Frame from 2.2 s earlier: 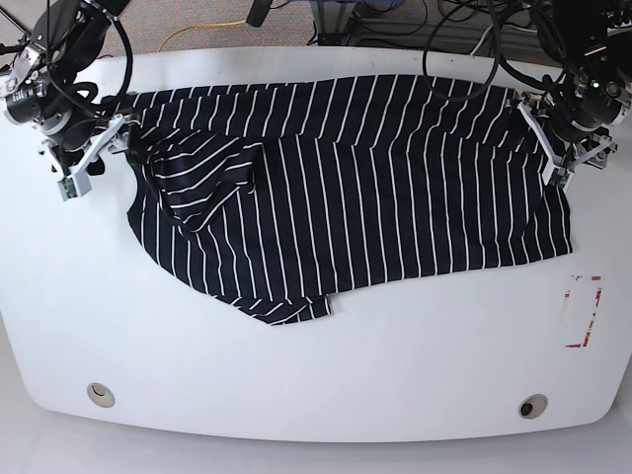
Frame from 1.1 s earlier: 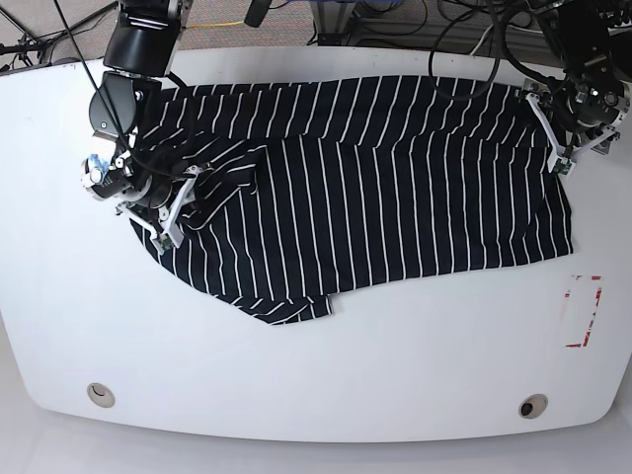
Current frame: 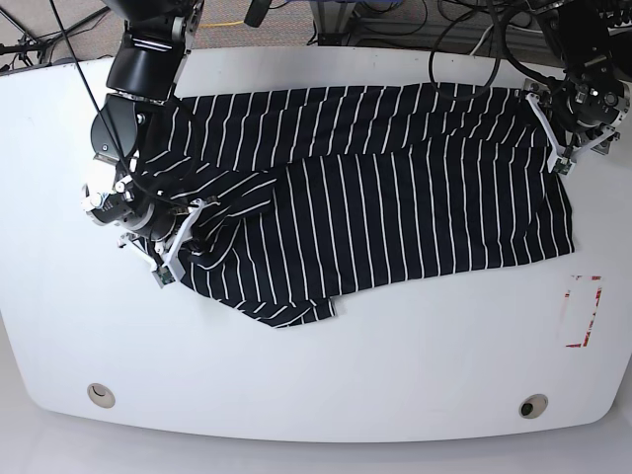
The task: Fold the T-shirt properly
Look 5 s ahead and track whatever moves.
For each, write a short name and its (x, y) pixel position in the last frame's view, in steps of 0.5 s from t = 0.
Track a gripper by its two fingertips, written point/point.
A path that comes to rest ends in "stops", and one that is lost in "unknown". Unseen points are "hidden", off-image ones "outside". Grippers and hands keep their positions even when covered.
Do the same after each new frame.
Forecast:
navy T-shirt with white stripes: (348, 193) (348, 193) (348, 193) (348, 193) (344, 193) (340, 190) (337, 186) (339, 179) (350, 160) (358, 166) (423, 164)
robot's left gripper: (570, 147)/(528, 130) (574, 145)/(532, 128) (576, 156)/(533, 138) (557, 139)/(515, 122) (556, 138)/(514, 123) (556, 139)/(514, 124) (556, 139)/(514, 123) (538, 125)/(525, 120) (568, 106)/(552, 101) outside/(598, 115) outside/(605, 119)
robot's right gripper: (200, 249)/(199, 249) (178, 238)/(142, 249) (137, 163)/(98, 170) (144, 131)/(107, 137) (130, 118)/(96, 121) (93, 111)/(59, 117) (90, 119)/(67, 124) (102, 99)/(102, 99) (107, 83)/(106, 83) (108, 89)/(107, 90) (101, 86)/(100, 86)

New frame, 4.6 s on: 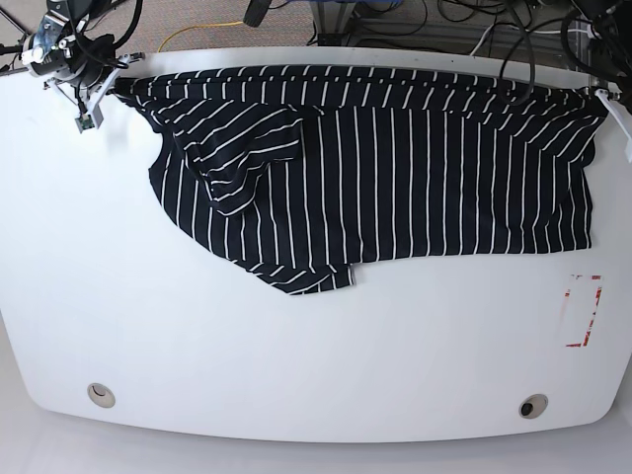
navy T-shirt with white stripes: (359, 168) (438, 163) (470, 161) (470, 161) (470, 161) (463, 160) (419, 158) (349, 166) (342, 173) (326, 180) (324, 181)
robot's left gripper: outside/(607, 121) outside/(599, 121) outside/(601, 128) outside/(602, 136) outside/(602, 133) outside/(601, 132) outside/(601, 132) outside/(595, 120) outside/(593, 114) (629, 125)/(588, 115) (578, 164)/(534, 146)
robot's right gripper: (110, 90)/(109, 91) (101, 87)/(101, 88) (163, 100)/(127, 107) (265, 109)/(231, 122) (315, 121)/(285, 137) (312, 122)/(307, 125) (232, 125)/(230, 126) (146, 185)/(145, 186) (156, 201)/(155, 202) (130, 211)/(128, 212) (126, 230)/(91, 238)

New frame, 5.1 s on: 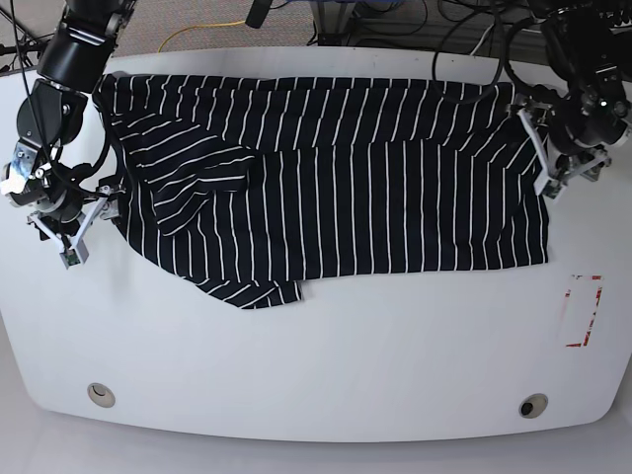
robot's left gripper: (546, 175)/(502, 152) (519, 161)/(476, 138) (520, 137)/(479, 115) (521, 130)/(480, 108) (522, 129)/(482, 107) (522, 130)/(482, 108) (523, 132)/(482, 109) (525, 149)/(484, 125) (571, 207)/(525, 195) (591, 245)/(548, 251) (572, 252)/(533, 268)
robot's right gripper: (121, 225)/(84, 235) (167, 191)/(134, 203) (205, 174)/(197, 178) (220, 201)/(212, 205) (205, 260)/(196, 263) (159, 291)/(129, 290) (144, 271)/(121, 267) (166, 267)/(150, 264) (173, 260)/(157, 258) (175, 250)/(172, 250) (174, 250)/(173, 250)

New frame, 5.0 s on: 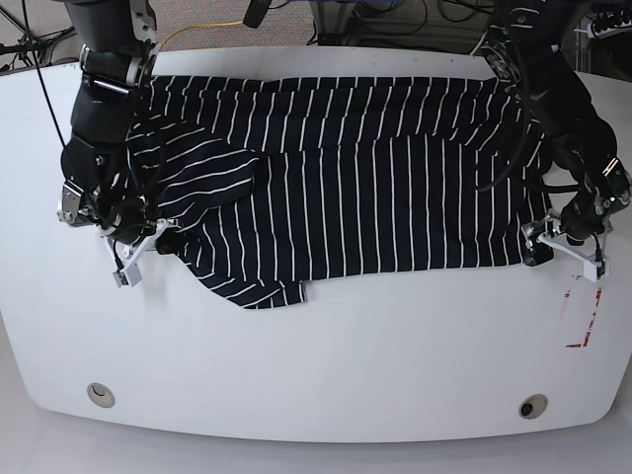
navy T-shirt with white stripes: (330, 180) (329, 180) (328, 180) (330, 186) (325, 190) (322, 175) (321, 156) (320, 142) stops
robot's left gripper: (572, 252)/(533, 268) (559, 253)/(521, 266) (537, 260)/(536, 260) (544, 284)/(543, 284) (553, 284)/(552, 284) (557, 249)/(556, 249) (556, 202)/(555, 201) (564, 174)/(563, 174) (589, 178)/(547, 159) (591, 222)/(546, 204) (527, 205)/(483, 185)
robot's right gripper: (174, 250)/(173, 250) (174, 250)/(173, 250) (171, 251)/(170, 251) (153, 278)/(152, 279) (114, 268)/(113, 268) (100, 239)/(99, 240) (105, 188)/(105, 188) (118, 150)/(113, 151) (112, 155)/(77, 156) (109, 186)/(72, 186) (168, 209)/(135, 210)

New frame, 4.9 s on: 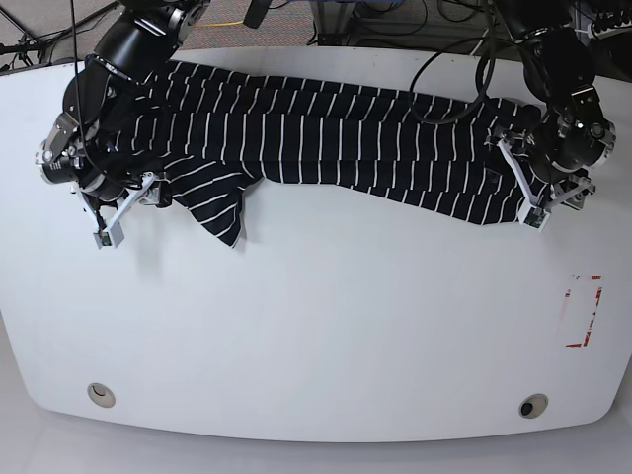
navy T-shirt with white stripes: (316, 142) (316, 142) (316, 139) (315, 137) (315, 133) (314, 128) (314, 127) (314, 127) (314, 128) (315, 130) (326, 133)
robot's left gripper: (535, 206)/(490, 186) (533, 185)/(490, 167) (536, 175)/(495, 157) (535, 170)/(494, 152) (535, 168)/(494, 150) (535, 167)/(494, 150) (535, 168)/(494, 150) (535, 169)/(494, 151) (535, 168)/(494, 151) (535, 169)/(494, 152) (562, 173)/(521, 160)
robot's right gripper: (163, 211)/(129, 213) (195, 216)/(165, 215) (213, 213)/(207, 214) (203, 210)/(202, 211) (160, 162)/(159, 162) (154, 131)/(154, 131) (152, 100)/(119, 102) (189, 133)/(173, 141) (169, 117)/(162, 118) (141, 122)/(136, 122) (101, 138)/(95, 139)

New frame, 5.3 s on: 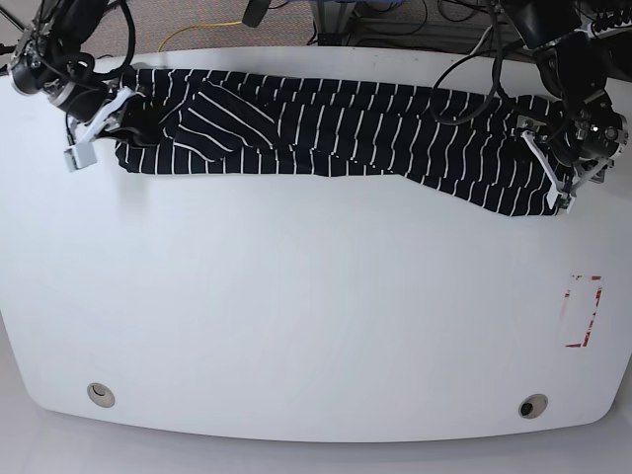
robot's left gripper: (564, 180)/(522, 167) (583, 198)/(539, 185) (604, 176)/(559, 176) (593, 187)/(550, 186) (579, 178)/(540, 178) (551, 177)/(543, 176) (572, 180)/(568, 179) (572, 181)/(568, 179) (587, 139)/(583, 137) (622, 155)/(585, 147) (601, 162)/(567, 157)
robot's right gripper: (151, 148)/(145, 149) (214, 135)/(208, 137) (218, 136)/(212, 137) (217, 136)/(211, 138) (216, 137)/(210, 138) (219, 137)/(213, 138) (220, 139)/(214, 141) (223, 145)/(218, 146) stops

